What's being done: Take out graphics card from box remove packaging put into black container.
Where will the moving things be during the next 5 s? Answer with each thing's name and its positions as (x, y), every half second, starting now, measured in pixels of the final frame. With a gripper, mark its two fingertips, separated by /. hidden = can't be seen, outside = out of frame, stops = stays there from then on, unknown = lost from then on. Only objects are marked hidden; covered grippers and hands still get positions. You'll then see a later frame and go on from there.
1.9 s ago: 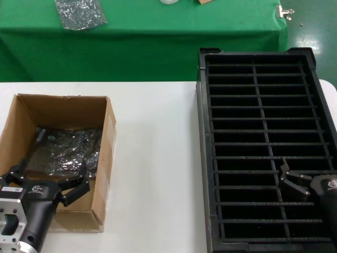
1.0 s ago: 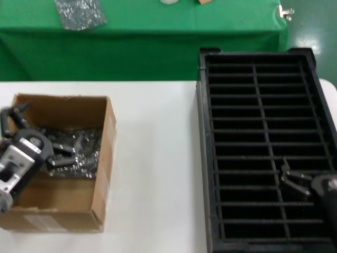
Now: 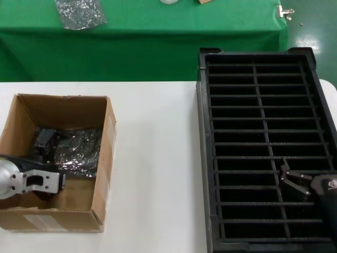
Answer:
graphics card: (60, 151) (61, 149) (62, 146) (63, 145) (64, 143) (64, 142) (64, 141) (55, 122) (58, 111) (90, 130) (93, 131)
translucent anti-static bag: (64, 152) (65, 150) (66, 148) (67, 147) (68, 145) (68, 144) (68, 142) (64, 122) (74, 107) (113, 126) (115, 129)
robot's left gripper: (66, 139)/(62, 185) (62, 127)/(62, 171) (60, 125)/(60, 169) (58, 119)/(58, 158) (61, 132)/(61, 157) (60, 145)/(60, 156) (61, 148)/(61, 152) (51, 115)/(51, 117) (40, 90)/(42, 94) (87, 116)/(88, 119) (94, 120)/(95, 123)
robot's right gripper: (283, 160)/outside (283, 160)/outside (283, 160)/outside (283, 160)/outside (283, 160)/outside (283, 160)/outside (283, 160)/outside (283, 160)/outside (283, 160)/outside (283, 160)/outside (256, 160)/(310, 145)

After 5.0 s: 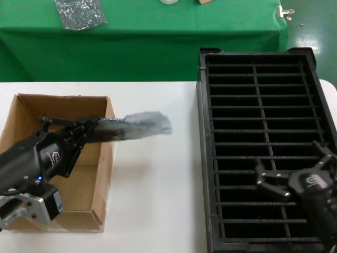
robot's right gripper: (256, 160)/(310, 145) (208, 180)/(252, 145) (211, 177)/(243, 146) (204, 171)/(221, 152) (185, 160)/(191, 154) (164, 154)/(167, 151) (165, 146)/(167, 144) (168, 148)/(170, 145) (154, 151)/(156, 148) (156, 151)/(158, 148) (169, 131)/(171, 129)

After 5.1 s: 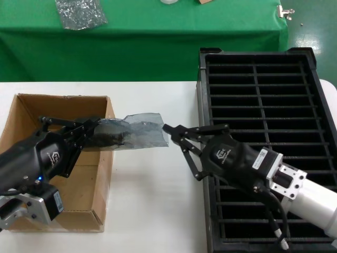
graphics card: (93, 135) (92, 135) (92, 135) (92, 135) (92, 136) (92, 136) (93, 136) (96, 137) (98, 135) (120, 134) (181, 127)
translucent anti-static bag: (114, 133) (112, 134) (111, 136) (111, 137) (110, 138) (110, 139) (109, 140) (107, 141) (107, 139) (108, 132) (116, 122)
robot's right gripper: (166, 132)/(167, 129) (151, 143)/(153, 140) (148, 147)/(149, 144) (145, 149)/(146, 146) (135, 154)/(136, 151) (134, 157)/(135, 154) (132, 154)/(135, 146) (124, 156)/(131, 139) (121, 151)/(125, 141) (146, 146)/(149, 139) (213, 153)/(216, 146)

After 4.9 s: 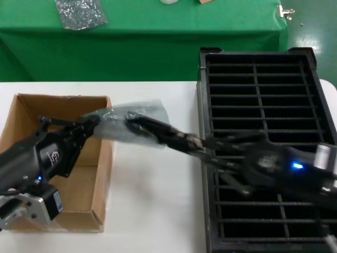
graphics card: (165, 133) (244, 103) (267, 82) (253, 83) (224, 138) (246, 165) (267, 192) (265, 189) (263, 186) (263, 186) (261, 185)
translucent anti-static bag: (117, 123) (115, 118) stops
robot's right gripper: (196, 152)/(199, 145) (273, 127)/(278, 120) (293, 107)/(298, 100) (279, 109)/(284, 102) (241, 147)/(243, 140) (285, 166)/(284, 159) (295, 188)/(293, 180) (288, 183)/(286, 175) (287, 181)/(285, 174) (287, 180)/(285, 173) (284, 178)/(281, 171)

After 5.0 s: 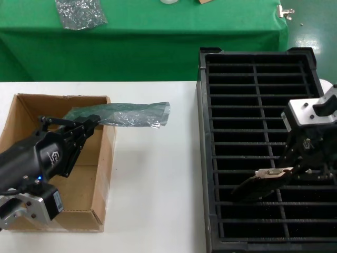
graphics card: (261, 185) (252, 189) (244, 194) (259, 194) stops
translucent anti-static bag: (115, 115) (115, 115) (115, 115) (115, 115) (115, 115) (115, 115) (118, 118) (132, 130) (146, 142) (154, 148) (158, 152)
robot's left gripper: (94, 120)/(95, 123) (94, 120)/(95, 123) (94, 120)/(95, 123) (94, 120)/(95, 123) (94, 120)/(95, 123) (94, 120)/(95, 123) (94, 120)/(95, 123) (116, 116)/(118, 119) (128, 135)/(131, 136) (132, 153)/(135, 154) (131, 154)/(134, 155)
robot's right gripper: (284, 178)/(281, 171) (277, 180)/(274, 174) (276, 185)/(271, 173) (272, 162)/(269, 138) (284, 137)/(302, 91) (299, 130)/(336, 81) (305, 141)/outside (307, 148)/outside (308, 158)/outside (307, 164)/outside (309, 168)/outside

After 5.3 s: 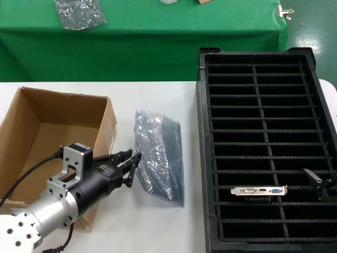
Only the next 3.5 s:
translucent anti-static bag: (159, 157) (167, 169) stops
robot's left gripper: (132, 153)/(138, 156) (115, 127)/(133, 137) (70, 90)/(109, 117) (57, 98)/(110, 127) (48, 111)/(105, 134) (40, 127)/(98, 142) (31, 148)/(89, 155) (26, 161)/(84, 164)
robot's right gripper: (306, 170)/outside (302, 172)/(334, 120) (299, 171)/(334, 120) (292, 167)/(336, 122) (288, 163)/outside (285, 161)/outside (283, 160)/outside (283, 160)/outside

